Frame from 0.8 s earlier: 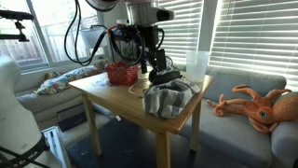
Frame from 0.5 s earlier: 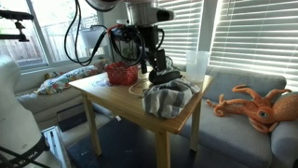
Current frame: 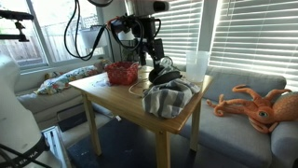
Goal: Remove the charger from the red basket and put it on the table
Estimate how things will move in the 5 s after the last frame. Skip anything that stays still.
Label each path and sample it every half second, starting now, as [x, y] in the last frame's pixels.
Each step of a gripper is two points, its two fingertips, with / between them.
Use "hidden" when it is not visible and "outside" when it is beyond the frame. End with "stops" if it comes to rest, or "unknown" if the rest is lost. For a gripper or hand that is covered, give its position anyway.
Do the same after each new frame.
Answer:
gripper: [157, 70]/[144, 66] [137, 52]/[130, 52] [137, 53]/[131, 52] [131, 60]/[124, 59] [128, 61]/[121, 63] [132, 64]/[126, 67] [133, 64]/[129, 68] [128, 63]/[126, 67] [128, 65]/[127, 68] [132, 67]/[131, 70] [133, 68]/[131, 71]

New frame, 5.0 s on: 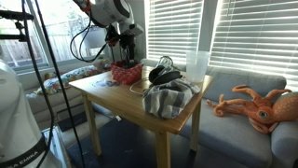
white charger with cable: hidden hidden hidden hidden hidden [137, 53] [148, 52] [152, 58] [151, 63] [150, 68] [150, 70]
gripper: [133, 68]/[131, 71] [135, 71]/[133, 74] [137, 73]/[137, 75] [135, 70]/[135, 70] [133, 58]/[133, 58] [139, 44]/[139, 44] [151, 42]/[151, 42] [155, 50]/[154, 50] [155, 55]/[154, 56] [151, 62]/[151, 62] [147, 58]/[142, 60]

